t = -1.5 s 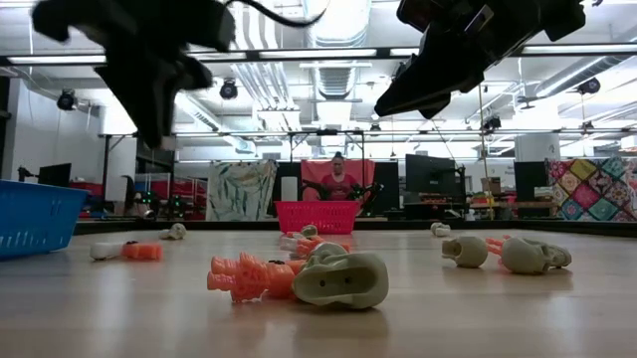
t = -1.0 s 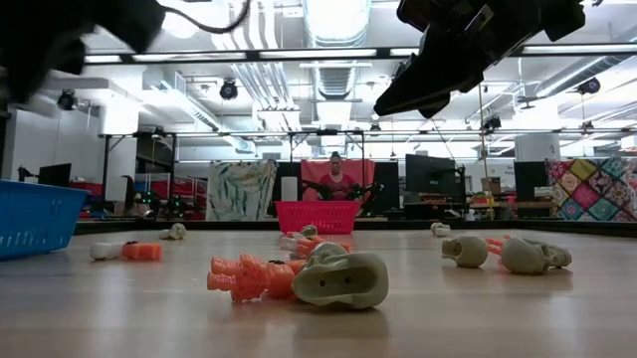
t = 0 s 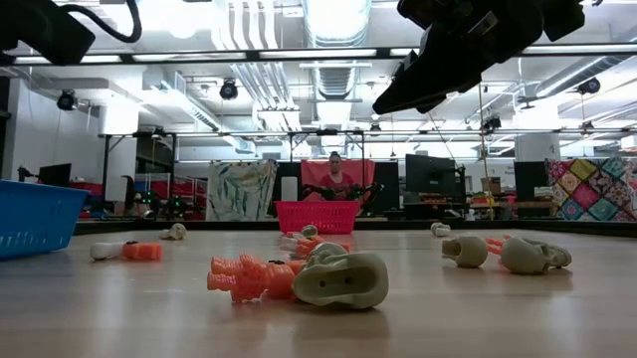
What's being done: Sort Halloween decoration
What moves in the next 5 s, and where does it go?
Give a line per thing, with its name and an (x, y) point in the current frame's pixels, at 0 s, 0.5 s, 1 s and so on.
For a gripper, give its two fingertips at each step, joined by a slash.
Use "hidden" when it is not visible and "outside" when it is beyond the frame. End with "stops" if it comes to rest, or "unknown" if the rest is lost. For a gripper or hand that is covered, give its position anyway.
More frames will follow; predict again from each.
robot's left gripper: outside outside outside outside outside (100, 113)/(102, 109) (194, 105)/(194, 108) (242, 133)/(243, 135) (276, 62)/(279, 62) (279, 75)/(282, 72) (278, 80)/(281, 77)
robot's right gripper: (379, 106)/(376, 108) (373, 109)/(371, 111) (367, 102)/(365, 104) (367, 102)/(365, 104) (367, 102)/(365, 104) (358, 107)/(358, 110) (352, 123)/(353, 126) (349, 125)/(351, 127) (341, 119)/(343, 121) (330, 155)/(332, 156) (321, 189)/(324, 189)

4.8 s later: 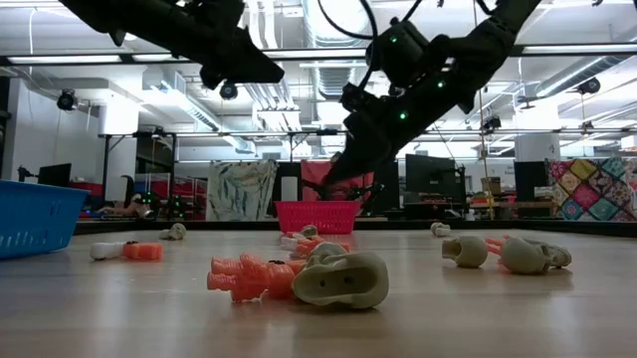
robot's right gripper: (326, 180)/(328, 180) (319, 191)/(322, 191) (319, 191)/(322, 190) (322, 193)/(325, 192) (317, 199)/(322, 196) (314, 217)/(318, 212) (301, 213)/(306, 208) (295, 209)/(300, 205) (289, 231)/(295, 226) (289, 238)/(294, 232) (294, 240)/(296, 238)

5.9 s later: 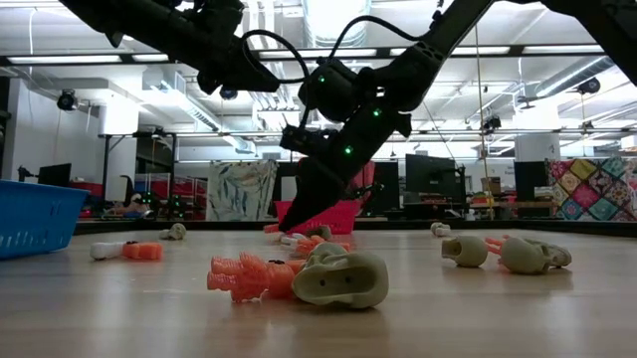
orange plastic toy: (277, 228) (270, 217) (287, 191) (301, 171) hidden hidden hidden hidden hidden hidden hidden
robot's left gripper: (276, 88)/(278, 85) (276, 86)/(278, 84) (269, 66)/(272, 63) (269, 66)/(271, 62) (268, 68)/(270, 64) (268, 69)/(270, 65) (265, 77)/(267, 74) (265, 83)/(267, 79) (267, 94)/(269, 87) (262, 97)/(262, 89) (249, 122)/(248, 114)
robot's right gripper: (285, 226)/(285, 226) (280, 214)/(281, 213) (299, 168)/(300, 168) (308, 172)/(309, 172) (321, 198)/(321, 198) (316, 197)/(318, 196) (321, 184)/(325, 185) (352, 155)/(353, 158) (378, 133)/(377, 136) (390, 119)/(388, 123) (425, 120)/(420, 125)

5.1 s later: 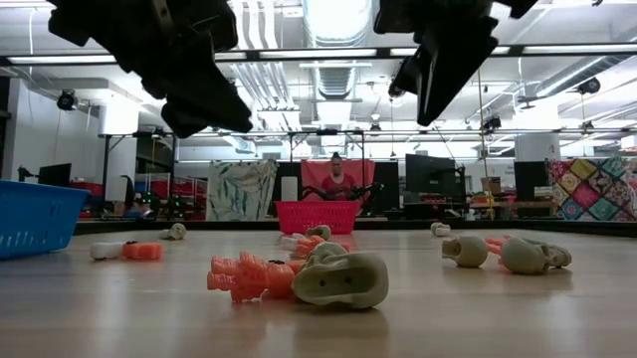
orange plastic toy: (141, 251) (141, 251) (141, 251) (141, 251) (142, 251) (141, 251) (138, 252) (155, 235) (221, 190) (293, 155) hidden
robot's left gripper: (247, 127)/(246, 119) (265, 152)/(264, 143) (211, 187)/(207, 184) (151, 200)/(140, 200) (148, 238)/(128, 243) (152, 242)/(120, 253) (145, 261)/(125, 269) (156, 243)/(152, 245) (221, 184)/(219, 185) (298, 147)/(299, 147) (307, 179)/(307, 179)
robot's right gripper: (429, 117)/(424, 123) (441, 110)/(434, 116) (443, 121)/(435, 126) (448, 126)/(440, 132) (451, 132)/(443, 138) (445, 128)/(437, 135) (440, 126)/(434, 132) (442, 127)/(435, 133) (458, 120)/(451, 126) (445, 112)/(439, 118) (440, 109)/(434, 114)

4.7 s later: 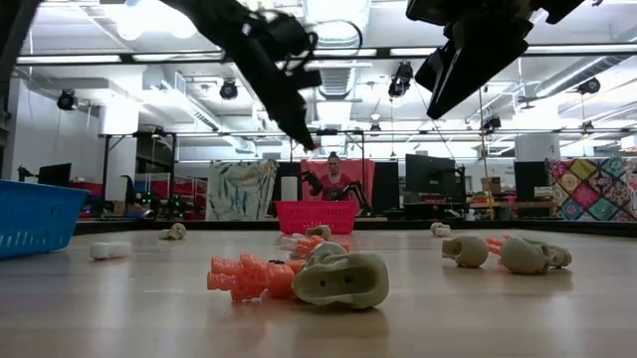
robot's left gripper: (310, 148)/(311, 148) (305, 196)/(305, 196) (303, 199)/(303, 200) (304, 191)/(305, 192) (306, 155)/(308, 153) (288, 106)/(290, 102) (265, 74)/(266, 68) (259, 77)/(260, 71) stops
robot's right gripper: (440, 109)/(434, 114) (439, 108)/(433, 113) (435, 105)/(429, 110) (417, 112)/(413, 115) (383, 116)/(381, 118) (347, 106)/(348, 107) (328, 165)/(330, 165) (320, 196)/(322, 195) (319, 218)/(327, 214) (311, 241)/(319, 236) (313, 237)/(316, 236)

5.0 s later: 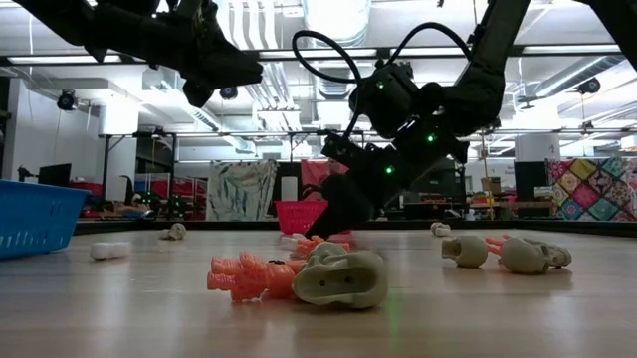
small beige skull: (318, 234) (373, 145) hidden hidden hidden hidden hidden hidden hidden hidden hidden
robot's left gripper: (260, 78)/(261, 72) (261, 79)/(262, 73) (260, 82)/(261, 76) (260, 83)/(261, 77) (260, 83)/(261, 77) (260, 83)/(260, 77) (259, 84)/(260, 78) (260, 81)/(261, 74) (261, 59)/(261, 51) stops
robot's right gripper: (313, 237)/(316, 236) (351, 150)/(351, 153) (476, 103)/(474, 110) outside outside outside outside outside (504, 116)/(491, 130) (331, 116)/(326, 121) (299, 175)/(290, 180)

